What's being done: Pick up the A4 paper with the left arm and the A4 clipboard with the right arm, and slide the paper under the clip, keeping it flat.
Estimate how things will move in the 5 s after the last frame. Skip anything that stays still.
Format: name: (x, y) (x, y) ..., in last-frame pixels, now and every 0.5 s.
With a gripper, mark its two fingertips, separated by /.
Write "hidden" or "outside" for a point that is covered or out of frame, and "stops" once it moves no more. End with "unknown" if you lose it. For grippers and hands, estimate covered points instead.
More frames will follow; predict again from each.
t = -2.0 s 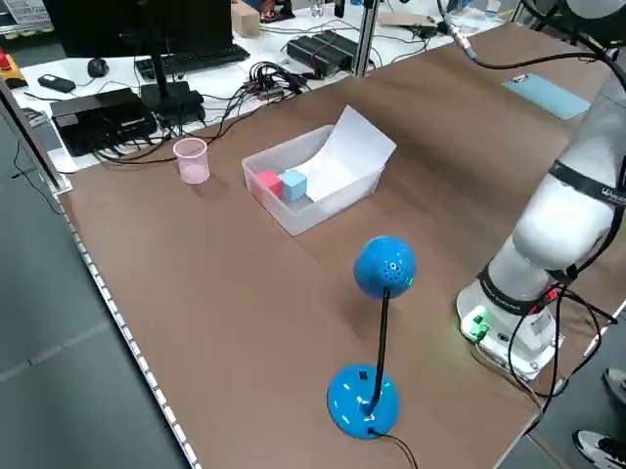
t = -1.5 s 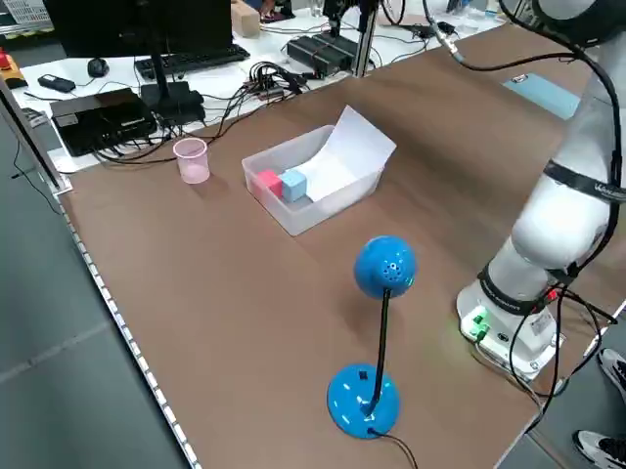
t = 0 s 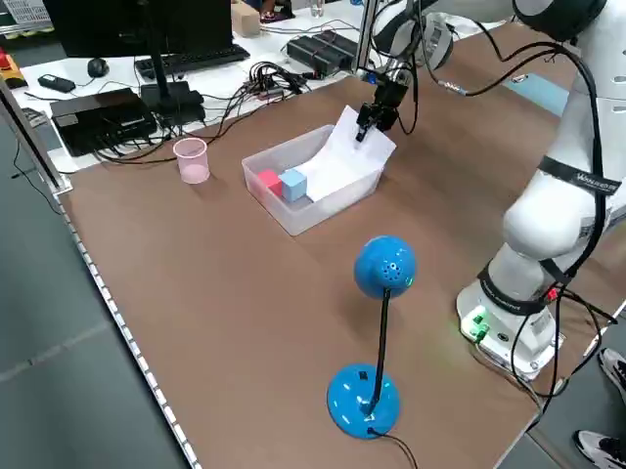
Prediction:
white A4 paper sheet: (344, 157) (343, 147) (341, 137) (345, 119) (353, 96) (360, 77) (364, 72) (367, 67) (368, 64) (364, 66) (361, 68)
light blue clipboard: (549, 96) (549, 96) (549, 96) (549, 96) (549, 96) (549, 96) (548, 95) (548, 94) (547, 87) (544, 71) (541, 54)
left gripper: (359, 141)/(363, 136) (357, 128)/(361, 124) (356, 116)/(359, 112) (358, 95)/(361, 91) (363, 67)/(365, 63) (367, 44)/(369, 40) (371, 39)/(372, 35) (374, 34)/(375, 30) (374, 32)/(375, 28) (370, 33)/(371, 29) (367, 34)/(368, 30)
right gripper: outside outside (512, 64)/(527, 77) (511, 66)/(526, 78) (510, 68)/(525, 80) (509, 71)/(524, 81) (510, 73)/(523, 79) (511, 75)/(523, 78) (509, 71)/(520, 72) (503, 59)/(514, 60) (496, 47)/(508, 48)

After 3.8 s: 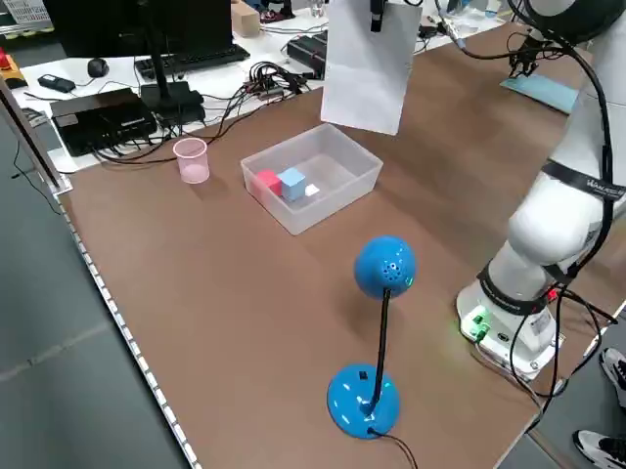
white A4 paper sheet: (370, 64) (366, 65) (362, 67) (358, 68) (354, 66) (357, 67) (359, 68) (363, 66) (368, 62) (373, 59) (378, 57)
light blue clipboard: (548, 94) (545, 77) (543, 61) (532, 54) (511, 61) (488, 91) (466, 122) (456, 137) (456, 143) (452, 143) (446, 140)
left gripper: (376, 31)/(377, 27) (372, 32)/(373, 28) (368, 34)/(369, 30) (364, 34)/(365, 30) (360, 33)/(361, 29) (362, 34)/(363, 30) (363, 35)/(364, 31) (367, 33)/(367, 30) (372, 30)/(372, 27) (378, 28)/(377, 25) (383, 26)/(381, 23)
right gripper: (512, 76)/(522, 77) (505, 64)/(516, 65) (499, 52)/(510, 53) (486, 48)/(498, 49) (465, 55)/(477, 57) (445, 80)/(458, 82) (425, 105)/(438, 107) (416, 114)/(430, 120) (414, 111)/(430, 124) (414, 106)/(431, 122) (415, 99)/(431, 117)

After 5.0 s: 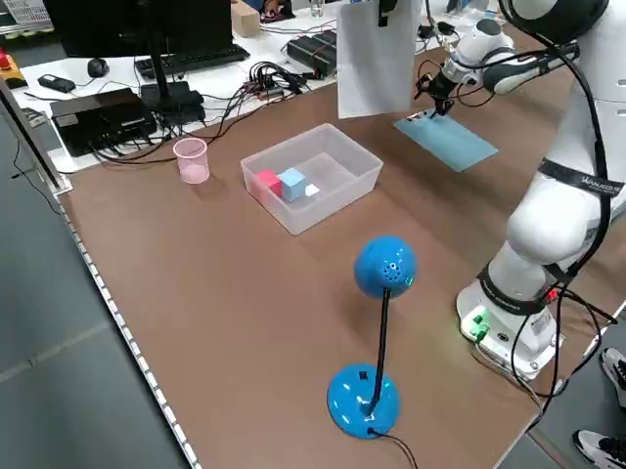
white A4 paper sheet: (378, 57) (392, 62) (406, 67) (418, 76) (427, 89) (435, 100) (435, 101) (425, 88) (414, 75) (414, 78) (422, 90)
left gripper: (383, 26)/(381, 23) (400, 31)/(398, 28) (417, 35)/(415, 32) (431, 44)/(429, 42) (439, 60)/(437, 57) (452, 71)/(449, 68) (456, 71)/(453, 69) (444, 60)/(441, 57) (431, 48)/(428, 45) (435, 56)/(432, 53) (449, 77)/(446, 74)

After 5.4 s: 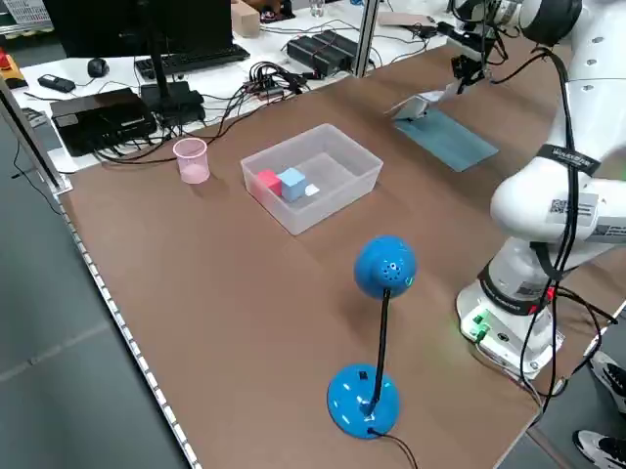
white A4 paper sheet: (427, 100) (433, 107) (438, 114) (442, 120) (443, 122) (443, 124) (443, 125) (443, 126) (445, 131) (449, 139) (451, 142)
left gripper: (460, 94)/(457, 91) (461, 98)/(458, 95) (462, 102)/(459, 99) (463, 106)/(460, 103) (463, 109)/(461, 106) (464, 112)/(461, 109) (465, 115)/(462, 112) (465, 117)/(462, 114) (469, 107)/(461, 101) (476, 90)/(460, 78) (458, 70)/(442, 57)

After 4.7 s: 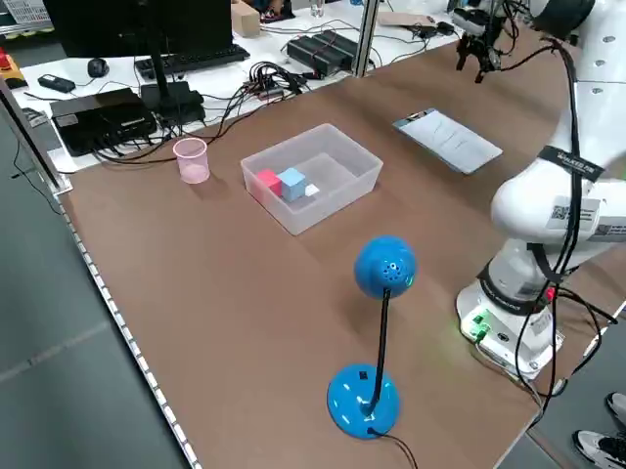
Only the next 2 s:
left gripper: (478, 83)/(459, 69) (444, 61)/(431, 49) (411, 40)/(402, 28) (370, 26)/(380, 16) (343, 21)/(369, 12)

